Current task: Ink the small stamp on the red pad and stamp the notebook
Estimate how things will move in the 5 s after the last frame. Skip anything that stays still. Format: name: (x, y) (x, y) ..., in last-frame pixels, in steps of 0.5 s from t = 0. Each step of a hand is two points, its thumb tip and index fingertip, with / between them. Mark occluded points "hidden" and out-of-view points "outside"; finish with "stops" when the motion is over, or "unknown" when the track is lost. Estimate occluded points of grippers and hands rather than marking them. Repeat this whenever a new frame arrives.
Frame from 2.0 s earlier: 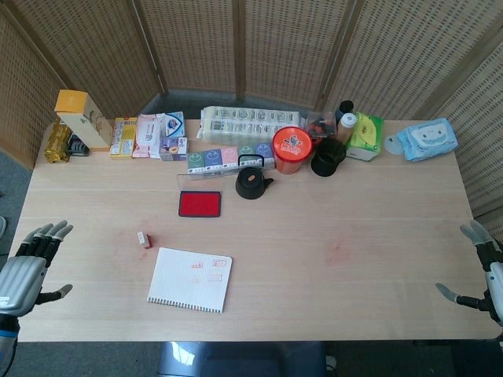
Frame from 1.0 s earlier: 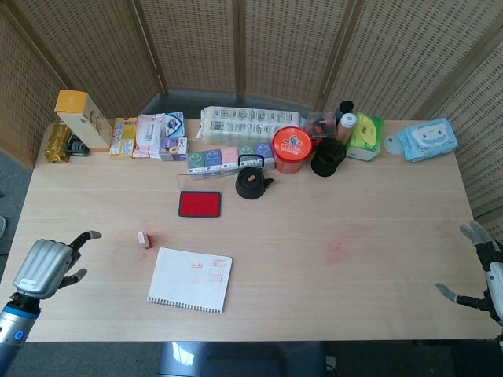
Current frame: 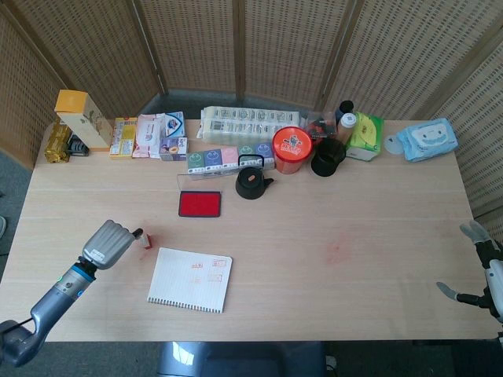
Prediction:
small white and red stamp: (145, 240) (145, 240) (145, 240) (145, 240) (146, 240) (149, 232) (171, 201) (193, 197) (199, 199) stops
left robot hand: (127, 244)/(140, 235) (135, 241)/(146, 229) (140, 241)/(151, 229) (142, 242)/(152, 232) (143, 241)/(150, 235) (145, 232)/(152, 226) (168, 201)/(175, 194) (190, 197)/(199, 191) (196, 199)/(204, 193) stops

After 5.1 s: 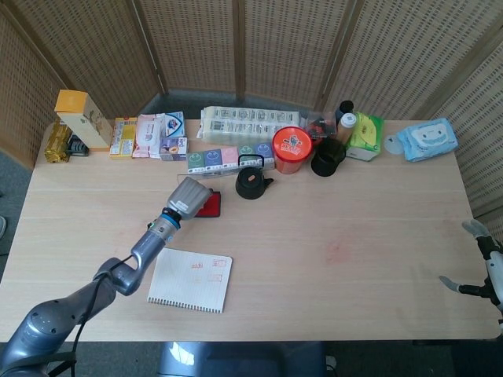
small white and red stamp: (200, 201) (200, 201) (197, 193) (190, 218) (164, 258) (169, 262) (176, 262) (178, 261) (177, 259) (173, 261) (172, 270)
left robot hand: (196, 202)/(205, 196) (196, 202)/(205, 196) (194, 193)/(204, 188) (187, 218)/(196, 213) (161, 258)/(171, 253) (166, 262)/(175, 257) (173, 262)/(182, 257) (174, 262)/(184, 257) (174, 260)/(183, 254) (170, 261)/(180, 256) (169, 271)/(179, 266)

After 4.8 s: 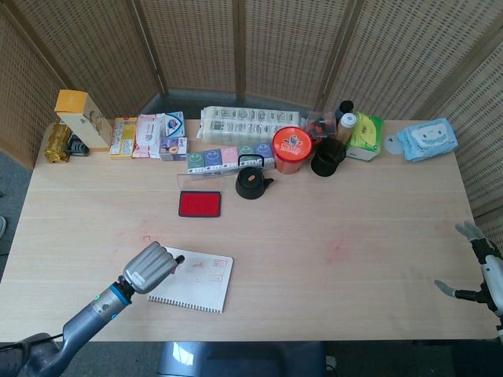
small white and red stamp: (171, 266) (174, 275) (178, 279) (179, 280) (177, 274) (163, 258) (155, 251) (152, 252) (156, 255) (160, 257) (163, 259)
left robot hand: (167, 267)/(178, 262) (171, 276)/(182, 271) (175, 281)/(185, 276) (176, 281)/(186, 276) (174, 275)/(184, 269) (160, 259)/(169, 253) (152, 251)/(160, 246) (149, 252)/(158, 247) (153, 255)/(162, 249) (157, 257)/(167, 251) (160, 260)/(170, 254)

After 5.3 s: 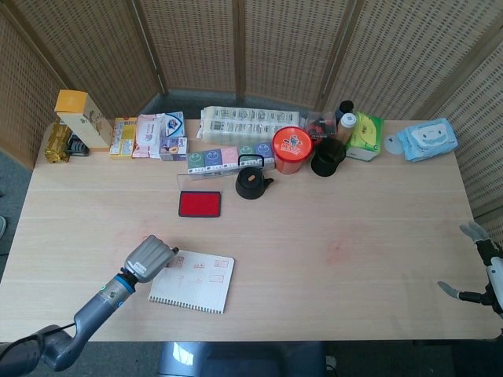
small white and red stamp: (164, 260) (164, 260) (164, 260) (156, 248) (139, 233) (134, 234) (138, 237) (140, 237) stops
left robot hand: (161, 261)/(171, 255) (161, 261)/(171, 255) (161, 261)/(171, 255) (152, 248)/(161, 242) (136, 233)/(144, 226) (131, 234)/(140, 226) (135, 236)/(143, 229) (136, 236)/(144, 229) (134, 237)/(141, 227) (125, 234)/(133, 221) (95, 246)/(98, 212)
right robot hand: (438, 282)/(460, 226) (439, 283)/(461, 226) (438, 283)/(460, 226) (436, 284)/(457, 227) (433, 285)/(453, 228) (430, 285)/(449, 229) (432, 284)/(451, 228) (433, 284)/(452, 228) (433, 284)/(452, 228) (432, 284)/(452, 228) (437, 276)/(462, 221)

